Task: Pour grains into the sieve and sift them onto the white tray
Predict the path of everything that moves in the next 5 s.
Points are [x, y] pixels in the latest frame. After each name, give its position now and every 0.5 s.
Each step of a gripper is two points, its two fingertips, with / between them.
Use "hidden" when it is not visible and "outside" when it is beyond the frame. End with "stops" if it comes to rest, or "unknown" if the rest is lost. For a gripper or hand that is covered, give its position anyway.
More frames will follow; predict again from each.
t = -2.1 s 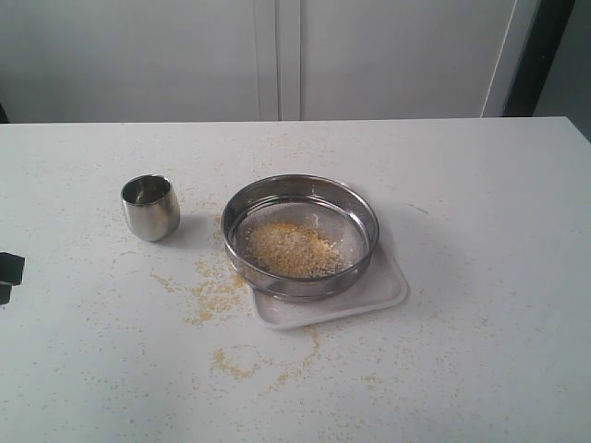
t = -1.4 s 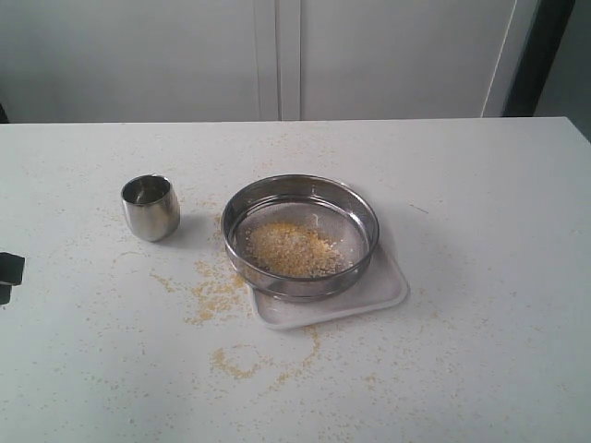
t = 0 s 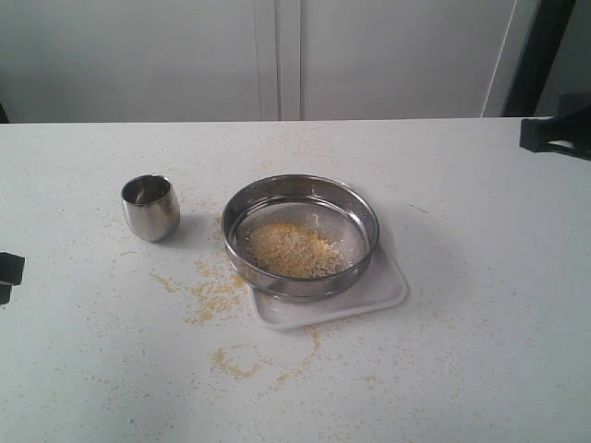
robot's right gripper: [569, 106]/[569, 106] [517, 129]/[517, 129] [431, 142]/[431, 142] [390, 182]/[390, 182] [364, 205]/[379, 203] [360, 217]/[379, 216] [356, 232]/[383, 230] [353, 230]/[379, 230] [350, 239]/[376, 240] [357, 242]/[369, 242] [363, 237]/[367, 237]

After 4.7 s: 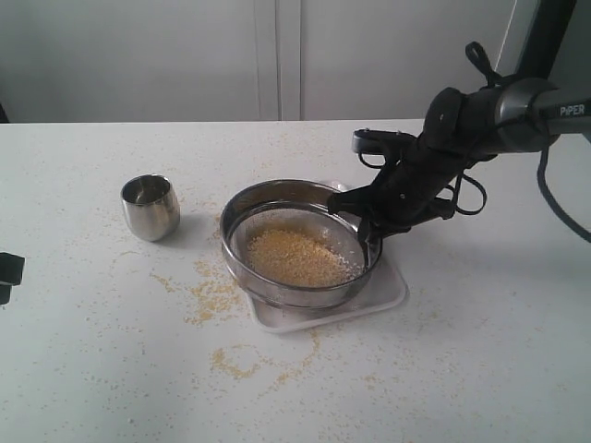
round steel sieve: [301, 245] [304, 218] [306, 225] [302, 221] [305, 226] [311, 201] [314, 208] [306, 208] [308, 199] stops
robot's right gripper: [363, 242]/[367, 242] [364, 213]/[367, 213] [367, 216]/[371, 216] [368, 217]/[371, 217] [356, 209]/[360, 210] [374, 205]/[378, 205] [381, 221]/[385, 222] [368, 223]/[372, 224] [371, 220]/[374, 221] [370, 186]/[373, 187] [390, 209]/[394, 209]

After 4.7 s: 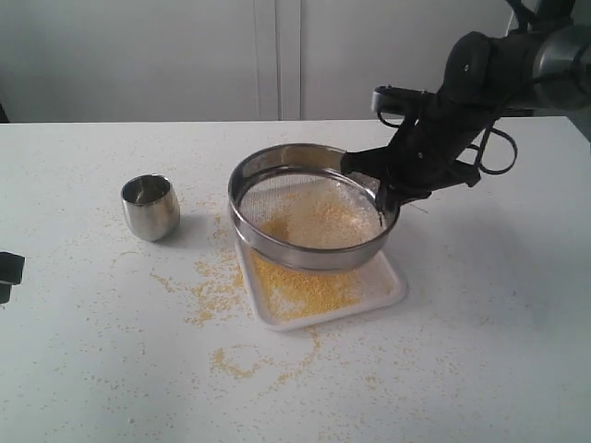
round steel sieve: [314, 208] [310, 193] [314, 203] [312, 189] [307, 183] [305, 188] [302, 192] [307, 201] [313, 210] [321, 230] [322, 223]
robot's right gripper: [380, 206]/[384, 207] [379, 189]/[383, 189] [382, 205]/[386, 205] [387, 208]/[391, 208] [380, 218]/[383, 218] [374, 221]/[377, 222] [369, 205]/[373, 206] [372, 193]/[375, 193] [384, 207]/[388, 207] [374, 177]/[378, 177] [395, 207]/[399, 206]

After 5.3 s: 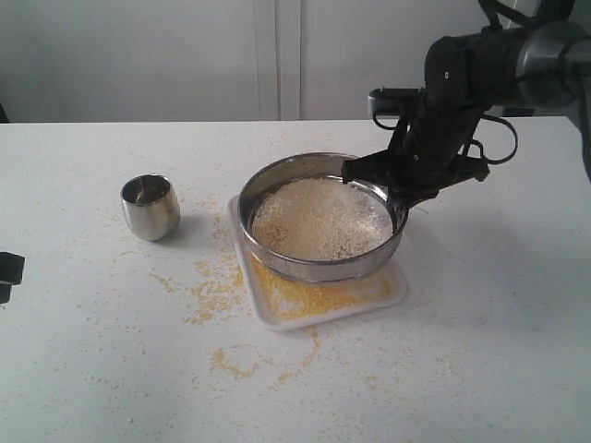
round steel sieve: [322, 218] [316, 218] [312, 219] [305, 199] [311, 207] [311, 210] [306, 193] [310, 207] [311, 212] [310, 199] [354, 203]
robot's right gripper: [391, 206]/[395, 206] [390, 206]/[394, 206] [371, 198]/[375, 199] [378, 224]/[382, 224] [390, 227]/[394, 227] [371, 178]/[375, 178] [383, 213]/[387, 213] [373, 187]/[377, 187] [381, 207]/[385, 207] [373, 185]/[377, 185] [419, 181]/[423, 182]

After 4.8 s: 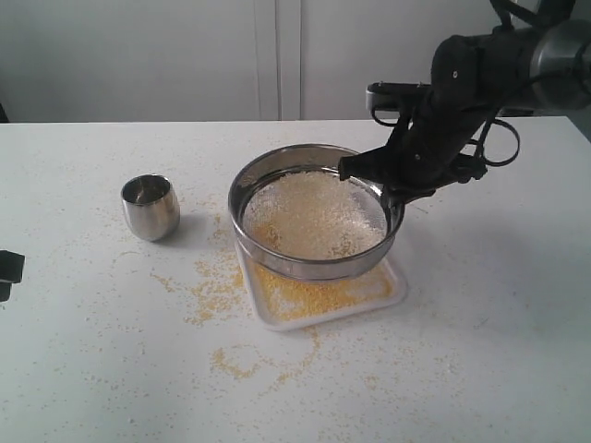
round steel sieve: [316, 212] [410, 189] [440, 194] [454, 205] [462, 213] [462, 217] [463, 221] [462, 226] stops
robot's right gripper: [387, 203]/[391, 203] [484, 187]/[488, 188] [543, 197]/[547, 199] [533, 213]/[537, 215] [534, 227]/[538, 228] [534, 225]/[538, 226] [532, 234]/[536, 235] [519, 227]/[548, 235] [513, 230]/[554, 242] [521, 208]/[562, 220] [554, 182]/[564, 184]

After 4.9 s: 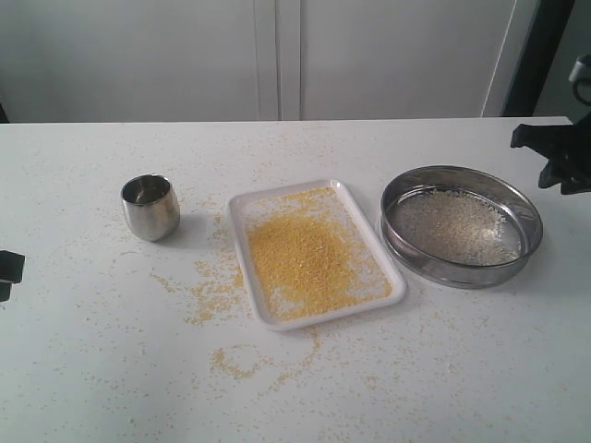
robot's left gripper: outside/[2, 280] outside/[2, 280] outside/[2, 280] outside/[2, 280] outside/[2, 280] outside/[2, 280] outside/[2, 280] outside/[2, 280] outside outside outside
robot's right gripper: [544, 183]/[567, 190] [538, 209]/[538, 209] [505, 248]/[505, 248] [546, 261]/[546, 261] [589, 243]/[589, 243] outside outside stops

